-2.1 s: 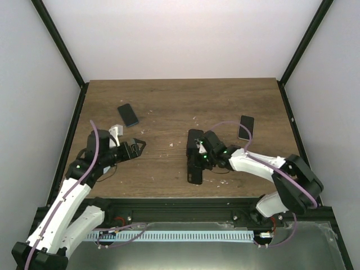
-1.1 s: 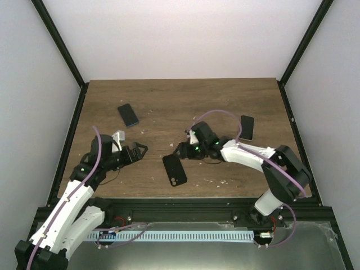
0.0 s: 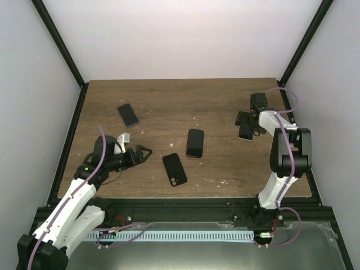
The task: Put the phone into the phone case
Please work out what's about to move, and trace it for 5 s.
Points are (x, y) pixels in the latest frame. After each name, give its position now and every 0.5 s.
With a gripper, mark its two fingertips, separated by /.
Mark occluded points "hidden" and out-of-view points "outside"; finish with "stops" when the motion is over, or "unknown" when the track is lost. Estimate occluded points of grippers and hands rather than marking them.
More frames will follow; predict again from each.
silver-edged black phone: (246, 128) (246, 128) (242, 129) (236, 132) (231, 134) (204, 141) (179, 155) (175, 163) (173, 169) stops
robot's left gripper: (138, 157)/(151, 151) (139, 157)/(151, 151) (140, 157)/(152, 152) (143, 160)/(153, 155) (141, 161)/(152, 155) (135, 154)/(147, 150) (130, 150)/(142, 146) (129, 151)/(141, 147) (129, 153)/(141, 149) (131, 154)/(142, 150) (133, 155)/(144, 150)
robot's right gripper: (240, 122)/(258, 128) (239, 125)/(257, 129) (239, 127)/(256, 131) (238, 127)/(253, 131) (223, 133)/(238, 136) (191, 139)/(206, 139) (171, 156)/(185, 154) (164, 168)/(178, 165) (165, 170)/(179, 168) stops

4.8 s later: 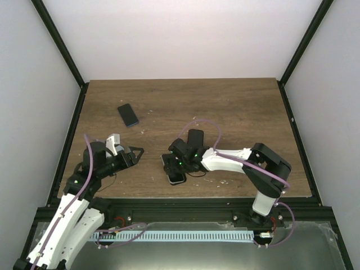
robot's left gripper: (132, 155)/(143, 150) (136, 157)/(145, 152) (150, 164)/(157, 161) (155, 169)/(161, 165) (156, 169)/(161, 166) (157, 171)/(161, 169) (160, 172)/(160, 171) stops
robot's right gripper: (164, 169)/(180, 168) (164, 165)/(180, 165) (174, 165)/(183, 164) (176, 167)/(184, 167) (174, 171)/(181, 171) (173, 174)/(178, 175) (172, 174)/(177, 174) stops

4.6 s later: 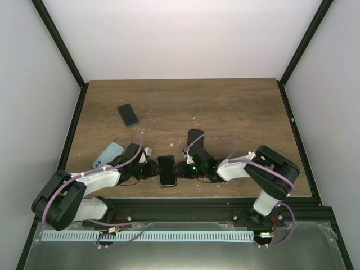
robot's left gripper: (159, 171)/(162, 170) (161, 170)/(162, 170) (160, 170)/(163, 169) (157, 169)/(162, 167) (159, 171)/(161, 170) (159, 171)/(161, 170) (159, 173)/(161, 172) (161, 176)/(162, 175) (163, 175)/(164, 175) (165, 176)/(166, 176) (162, 172)/(165, 170)

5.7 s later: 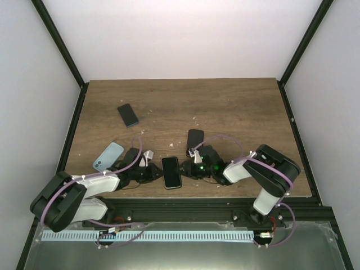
black phone case: (172, 173) (170, 172) (168, 172) (167, 172) (167, 170) (167, 166) (167, 161) (167, 162) (167, 163) (167, 162) (169, 152)
silver-edged black phone: (172, 173) (170, 172) (168, 172) (166, 172) (166, 170) (167, 166) (167, 161) (167, 162) (167, 163) (167, 162) (169, 152)
robot's left gripper: (163, 174)/(164, 173) (162, 174)/(163, 173) (160, 174)/(162, 173) (159, 175)/(161, 174) (159, 173)/(165, 170) (152, 161)/(158, 157) (153, 155)/(157, 152) (157, 154)/(157, 152) (157, 154)/(157, 153) (157, 154)/(158, 153) (159, 160)/(159, 156)
robot's right gripper: (175, 171)/(180, 173) (173, 168)/(178, 171) (170, 166)/(173, 169) (168, 172)/(171, 174) (170, 171)/(172, 172) (174, 168)/(175, 169) (176, 162)/(176, 162) (176, 164)/(175, 164) (176, 164)/(175, 165) (175, 164)/(175, 164) (177, 154)/(177, 154)

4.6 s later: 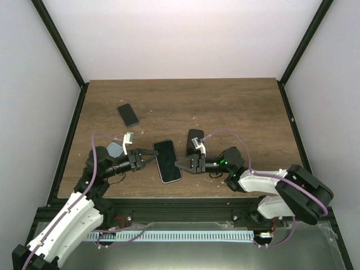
black phone case: (167, 161) (170, 150) (170, 148) (169, 147) (169, 148) (169, 149) (169, 156) (170, 157) (169, 162) (170, 164) (189, 150)
silver-edged black phone: (167, 161) (170, 150) (170, 148) (169, 147) (169, 148) (169, 149) (169, 156) (170, 157) (169, 162) (170, 164) (189, 150)
robot's left gripper: (157, 155)/(158, 153) (159, 160)/(159, 157) (160, 160)/(160, 157) (161, 160)/(161, 158) (161, 159)/(161, 159) (161, 161)/(161, 160) (158, 152)/(160, 151) (159, 152)/(160, 152) (157, 151)/(160, 150) (157, 150)/(160, 149) (150, 153)/(160, 149)
robot's right gripper: (175, 163)/(175, 163) (177, 153)/(177, 154) (176, 151)/(176, 151) (176, 150)/(176, 151) (174, 151)/(174, 152) (174, 152)/(174, 153) (175, 160)/(175, 160) (175, 161)/(175, 161) (174, 167)/(174, 167) (174, 167)/(175, 167) (190, 154)/(191, 154)

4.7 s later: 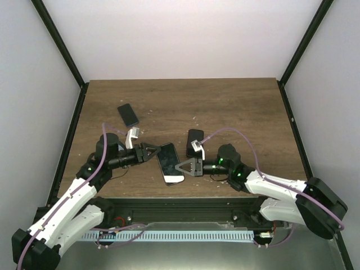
black phone case: (170, 164) (199, 142) (215, 143) (217, 147) stops
silver-edged black phone: (170, 164) (199, 142) (215, 143) (217, 147) stops
light blue phone case: (108, 157) (108, 157) hidden (110, 159) (110, 159) (115, 159) (114, 160) (113, 160) (113, 160) (119, 161) (127, 161)
robot's left gripper: (156, 151)/(160, 149) (147, 155)/(159, 149) (129, 150)/(145, 142) (112, 153)/(127, 140) (108, 158)/(123, 147) (119, 155)/(130, 146) (139, 152)/(144, 149) (124, 146)/(131, 144) (121, 154)/(127, 152) (124, 152)/(124, 152) (146, 141)/(146, 141)
robot's right gripper: (176, 167)/(176, 167) (203, 146)/(204, 147) (218, 146)/(219, 147) (218, 146)/(222, 150) (217, 139)/(228, 146) stops

